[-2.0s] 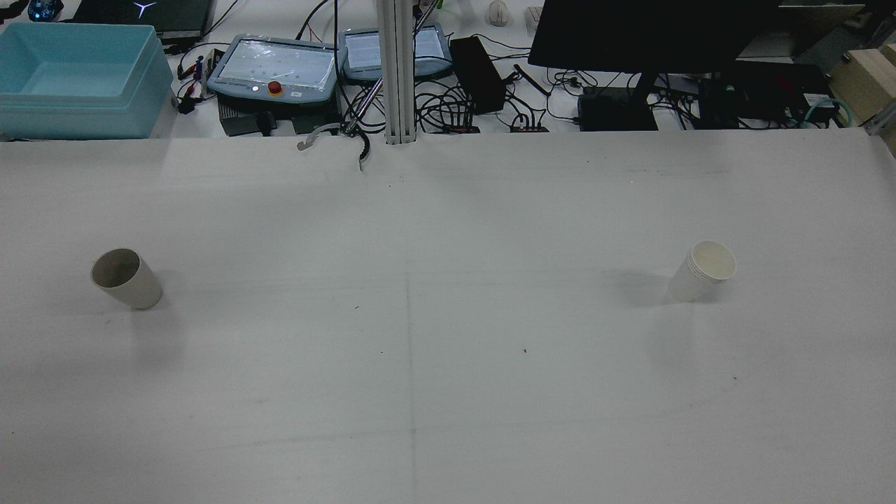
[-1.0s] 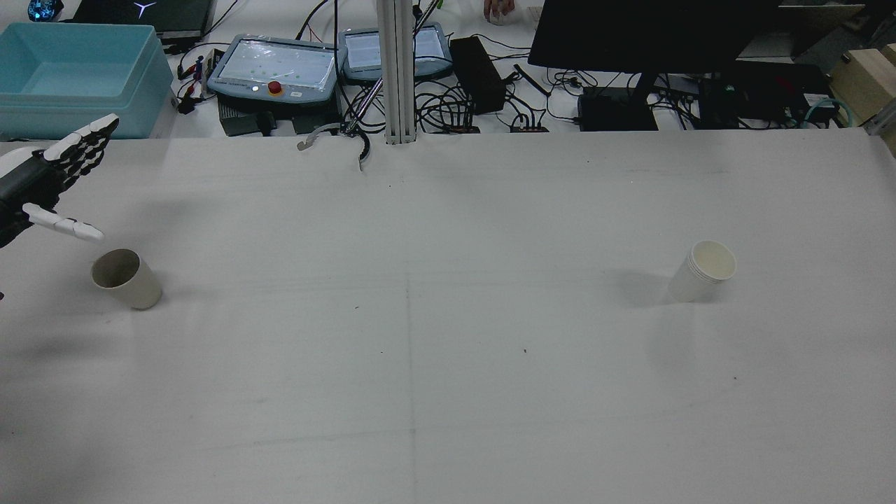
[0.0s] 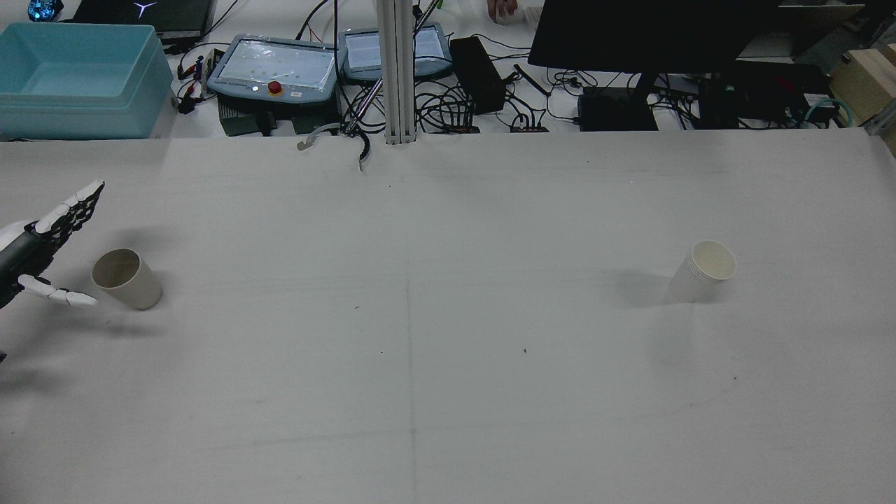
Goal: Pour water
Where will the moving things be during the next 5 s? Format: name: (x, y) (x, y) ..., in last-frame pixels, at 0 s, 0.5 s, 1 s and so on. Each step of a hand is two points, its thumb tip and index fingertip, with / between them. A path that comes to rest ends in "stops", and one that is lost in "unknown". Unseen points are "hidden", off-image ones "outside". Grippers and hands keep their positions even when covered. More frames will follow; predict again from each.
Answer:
beige mug: (127, 279) (127, 279) (127, 279) (128, 278) (132, 277) (132, 277) (131, 278) (128, 282) (125, 264) (119, 242) (114, 228)
left robot hand: (95, 302)/(102, 182) (88, 325)/(102, 202) (113, 326)/(129, 207) (127, 323)/(141, 209) (138, 318)/(154, 213) (142, 315)/(160, 244) (140, 320)/(160, 253) (140, 322)/(155, 264) (153, 292)/(155, 252) (152, 270)/(155, 231) (150, 256)/(155, 216)

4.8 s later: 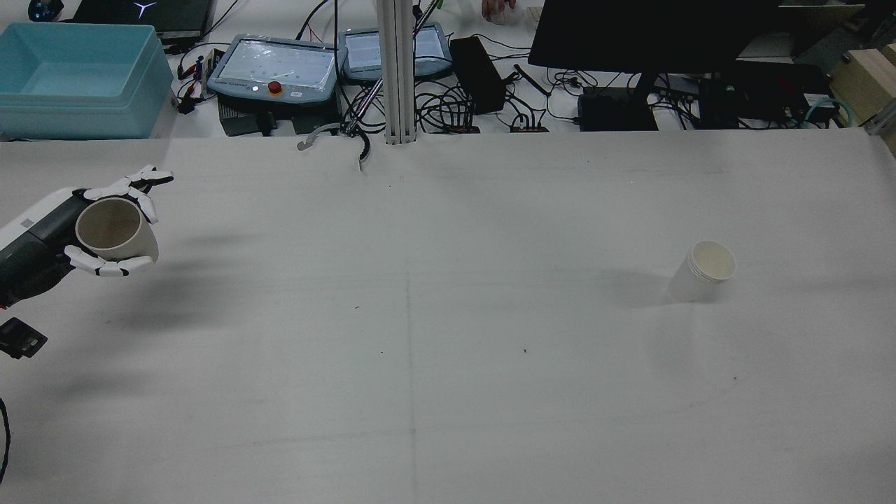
beige mug: (116, 232) (112, 222) (109, 218) (106, 214) (104, 216) (101, 218) (95, 222) (94, 225) (94, 228) stops
left robot hand: (150, 260)/(155, 221) (150, 252)/(154, 210) (147, 247)/(151, 205) (144, 244)/(148, 200) (141, 245)/(146, 202) (137, 248)/(143, 204) (131, 252)/(137, 208) (129, 255)/(135, 211) (130, 258)/(135, 216) stops
right robot hand: outside outside outside (799, 208)/(817, 130) (755, 255)/(781, 180) (722, 291)/(754, 220) (718, 298)/(756, 226) (702, 293)/(737, 221) (689, 282)/(720, 213) (675, 275)/(705, 209) (664, 272)/(681, 228)

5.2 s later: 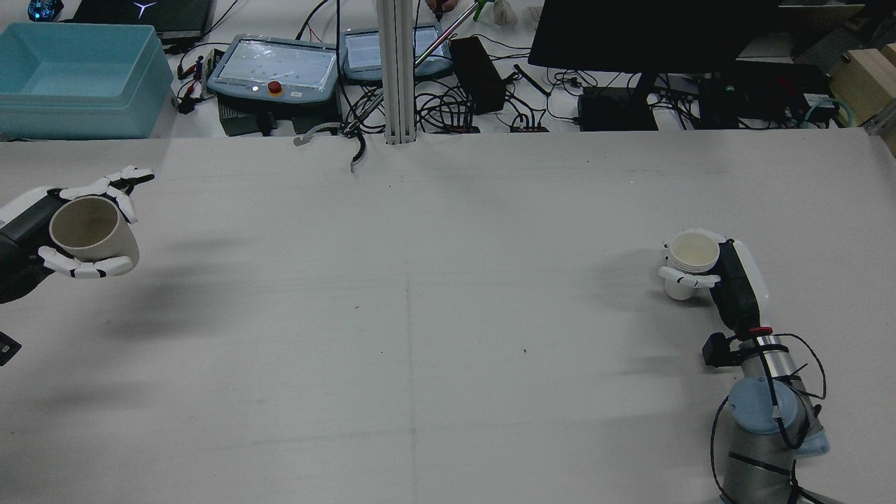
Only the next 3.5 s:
beige mug: (94, 234) (103, 229) (146, 209) (204, 207) (272, 217) (363, 238) (409, 271) (440, 312)
stack of white paper cups: (689, 263) (691, 250) (698, 209) (716, 174) (739, 142) (752, 108) (679, 113) (671, 153)
left robot hand: (129, 263)/(133, 221) (138, 258)/(144, 216) (181, 242)/(189, 197) (237, 242)/(247, 198) (300, 253)/(312, 211) (386, 277)/(402, 237) (430, 312)/(445, 271) (459, 354)/(476, 311)
right robot hand: (661, 270)/(665, 248) (665, 247)/(670, 226) (670, 205)/(675, 185) (682, 174)/(691, 147) (699, 149)/(712, 110) (703, 122)/(721, 73) (622, 154)/(642, 80) (612, 206)/(630, 118)

